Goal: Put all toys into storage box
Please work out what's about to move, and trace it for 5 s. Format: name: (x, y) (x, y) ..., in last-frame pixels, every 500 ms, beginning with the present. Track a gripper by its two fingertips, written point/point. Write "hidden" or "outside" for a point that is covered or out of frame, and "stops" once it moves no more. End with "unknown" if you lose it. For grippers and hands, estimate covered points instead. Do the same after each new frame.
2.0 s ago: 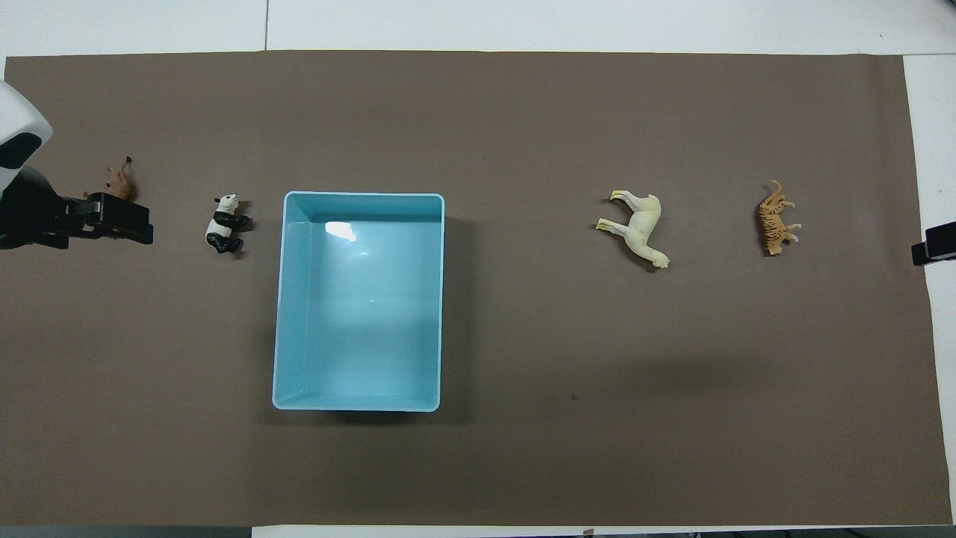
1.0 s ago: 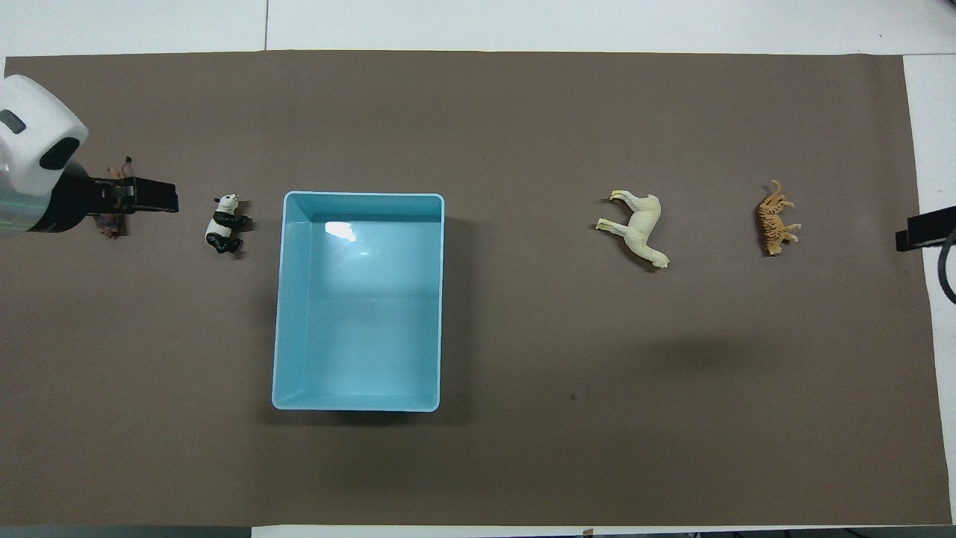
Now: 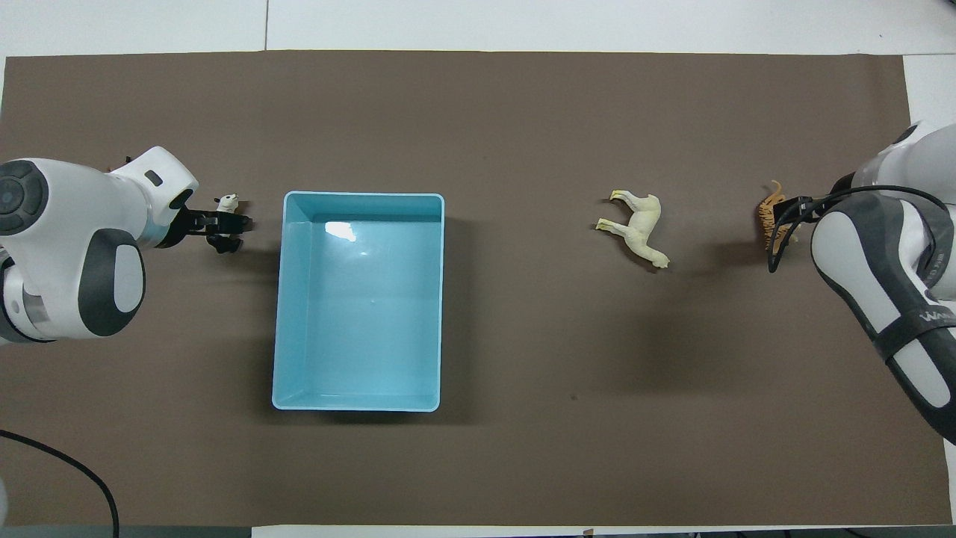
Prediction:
black and white toy panda: (226, 224) (226, 224) (226, 224) (218, 210) (217, 185) (334, 257) (385, 306) (387, 311) (387, 311) hidden (388, 312)
orange toy tiger: (775, 221) (775, 221) (775, 221) (784, 216) (831, 190) (859, 182) (773, 186) (495, 280) hidden hidden (381, 293)
robot's left gripper: (237, 229)/(183, 230) (248, 232)/(197, 232) (246, 232)/(201, 232) (231, 222)/(203, 222) (215, 190)/(181, 191) (340, 254)/(294, 255) (278, 226)/(212, 224) (148, 189)/(87, 184) (143, 193)/(87, 184) (120, 185)/(63, 176) (121, 190)/(65, 182)
robot's right gripper: (824, 215)/(769, 219) (809, 215)/(756, 222) (790, 217)/(751, 222) (782, 216)/(763, 218) (818, 185)/(797, 188) (861, 181)/(836, 184) (797, 183)/(772, 183) (509, 245)/(484, 240) (371, 296)/(349, 293) (403, 300)/(345, 284) (573, 194)/(513, 163)

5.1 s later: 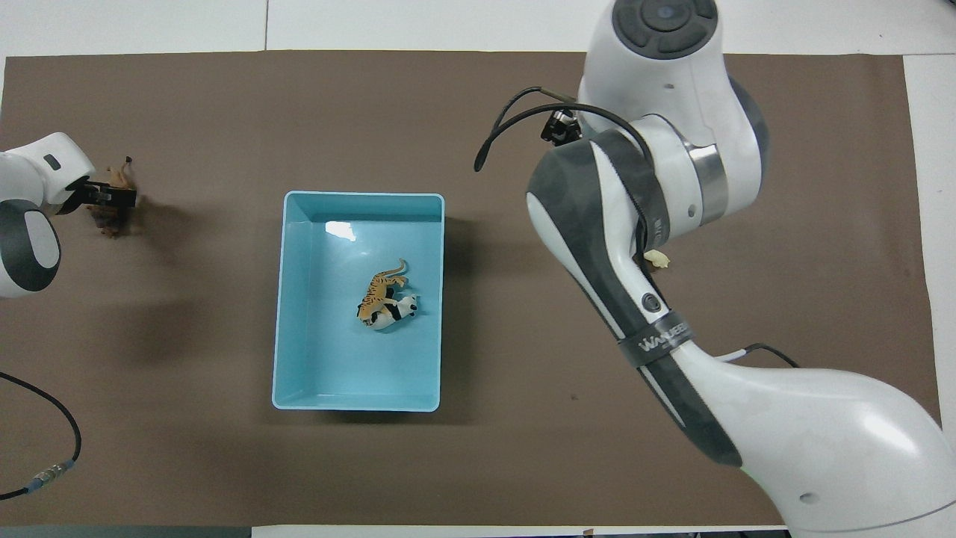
brown toy lion: (115, 202) (115, 202) (116, 198) (114, 192) (104, 161) (208, 171) (344, 222) (385, 242) stops
cream toy llama: (638, 227) (638, 227) (638, 227) (638, 227) (638, 227) (637, 229) (638, 226) (615, 214) hidden (333, 273) (333, 273)
robot's left gripper: (123, 193)/(67, 184) (125, 197)/(69, 189) (123, 198)/(80, 191) (122, 196)/(85, 191) (99, 157)/(57, 151) (216, 150)/(171, 153) (350, 243)/(288, 244) (260, 206)/(195, 207) (149, 189)/(72, 194) (137, 210)/(58, 217) (142, 231)/(66, 239)
robot's right gripper: (619, 182)/(561, 153) (659, 207)/(611, 182) (658, 222)/(611, 199) (656, 221)/(609, 198) (655, 222)/(608, 201) (655, 227)/(610, 212) (642, 226)/(621, 219) (648, 200)/(621, 193) (413, 263)/(383, 256) (375, 297)/(329, 289) (439, 255)/(373, 232)

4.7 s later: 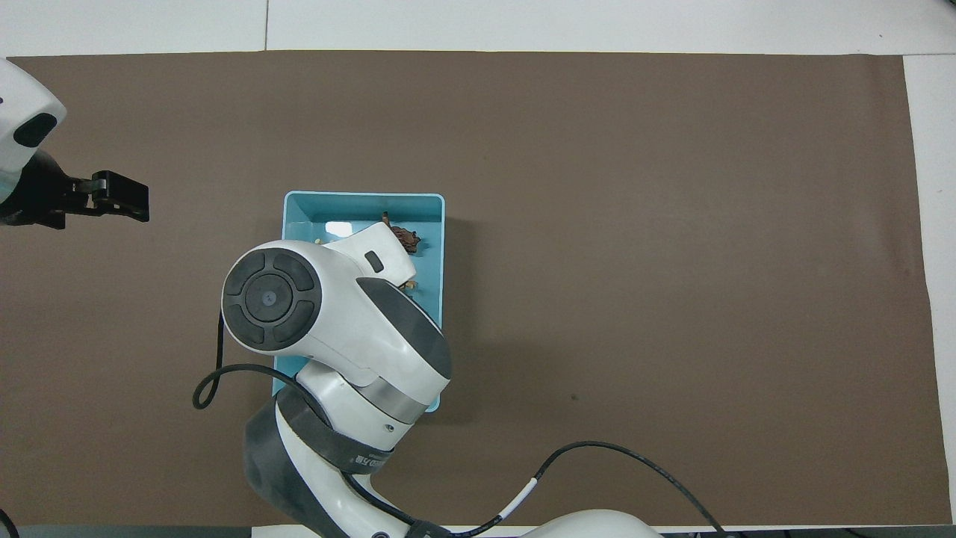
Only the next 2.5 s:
robot's left gripper: (139, 212)/(60, 220) (140, 230)/(63, 239) (115, 241)/(34, 252) (113, 242)/(31, 252) (121, 241)/(40, 252) (124, 242)/(44, 250)
robot's right gripper: (391, 298)/(329, 284) (548, 187)/(478, 166) (805, 123)/(732, 126) (932, 208)/(856, 205) outside/(943, 253) outside/(932, 244)

